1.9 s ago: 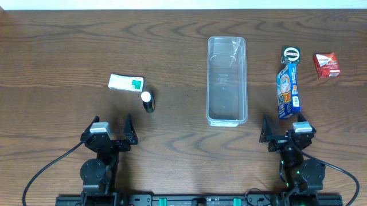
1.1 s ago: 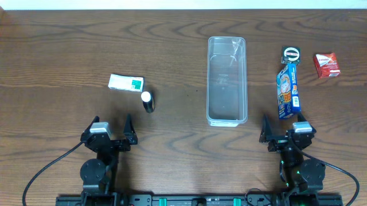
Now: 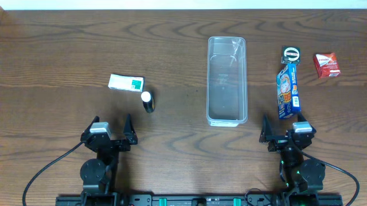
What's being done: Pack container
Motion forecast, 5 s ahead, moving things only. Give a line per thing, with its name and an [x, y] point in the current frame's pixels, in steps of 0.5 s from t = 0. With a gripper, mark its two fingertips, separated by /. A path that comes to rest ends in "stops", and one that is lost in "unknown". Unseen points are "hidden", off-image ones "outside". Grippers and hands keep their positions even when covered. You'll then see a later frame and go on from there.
blue Kool Fever box: [288, 92] [288, 92] [288, 92] [288, 92] [288, 92] [288, 92] [288, 92] [288, 88] [287, 80] [276, 71] [257, 62]
robot's right gripper: [266, 116]/[297, 113] [257, 117]/[286, 109] [252, 131]/[281, 107] [280, 78]/[311, 77] [278, 81]/[305, 84] [284, 80]/[313, 83] [281, 87]/[305, 90] [287, 90]/[296, 91] [284, 88]/[287, 88] [292, 45]/[296, 45] [255, 38]/[259, 38]

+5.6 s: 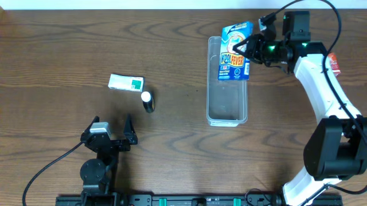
blue Kool Fever box: [235, 51] [225, 59] [215, 66] [216, 66] [217, 66] [223, 71] stops
robot's right gripper: [234, 48]/[238, 50] [226, 46]/[235, 50] [216, 57]/[216, 57] [214, 65]/[214, 65] [219, 67]/[219, 67] [230, 53]/[234, 53] [274, 34]/[306, 35] [288, 41]/[315, 45] [284, 47]/[310, 49] [280, 52]/[305, 54] [280, 53]/[304, 55]

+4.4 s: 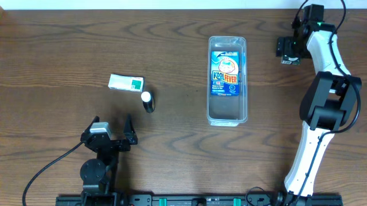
small dark green box with round white label: [291, 55] [291, 55] [291, 55] [292, 55] [278, 49] [264, 42] [234, 50] [226, 58] [226, 65] stops
robot's right gripper: [280, 52]/[305, 54] [280, 52]/[304, 54] [279, 56]/[303, 58] [285, 57]/[300, 58] [283, 58]/[297, 60] [268, 38]/[285, 39] [222, 52]/[239, 51] [219, 58]/[236, 59] [217, 68]/[235, 69] [219, 61]/[239, 62] [289, 20]/[325, 22]

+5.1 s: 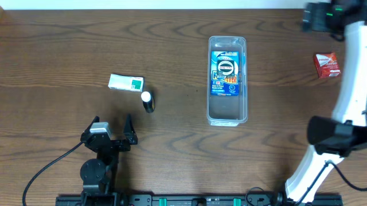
red Panadol box: [327, 65] [327, 65] [327, 65] [327, 65] [326, 65] [327, 57] [329, 47] [283, 36] [236, 45] [230, 75] [228, 76]
robot's right gripper: [309, 23]/[345, 27] [329, 51]/[359, 52] [325, 61]/[353, 58] [318, 66]/[344, 64] [314, 70]/[338, 69] [318, 70]/[334, 70] [321, 50]/[335, 53] [269, 30]/[286, 31] [227, 49]/[246, 50] [224, 63]/[243, 66] [223, 58]/[242, 62]

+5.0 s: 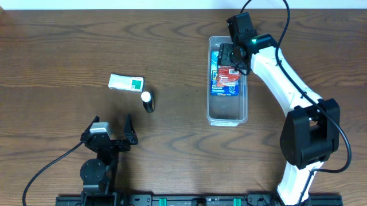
red Panadol box: [228, 76] [229, 91] [225, 105] stops
robot's left gripper: [99, 117]/[128, 115] [99, 117]/[128, 115] [99, 117]/[128, 115] [98, 117]/[128, 115] [98, 117]/[128, 115] [98, 117]/[128, 115] [101, 116]/[130, 115] [100, 111]/[132, 112] [96, 92]/[125, 77] [101, 81]/[121, 54] [107, 82]/[119, 57]
robot's right gripper: [223, 58]/[242, 62] [230, 75]/[238, 76] [227, 77]/[235, 78] [260, 60]/[277, 63] [307, 59]/[334, 75] [308, 71]/[334, 88] stops

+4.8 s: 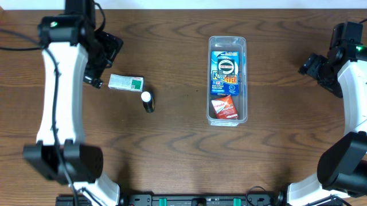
white box with green square: [126, 83] [126, 83] [126, 83] [126, 83] [126, 83] [126, 83] [126, 84] [126, 84] [127, 85] [127, 86] [125, 65]
robot's left gripper: [101, 79]/[117, 52] [111, 87]/[123, 64] [113, 87]/[125, 65] [117, 92]/[128, 71] [120, 95]/[130, 74] [121, 100]/[130, 79] [121, 99]/[130, 79] [121, 98]/[130, 78] [122, 95]/[129, 79] [125, 92]/[129, 82] [117, 75]/[124, 65]

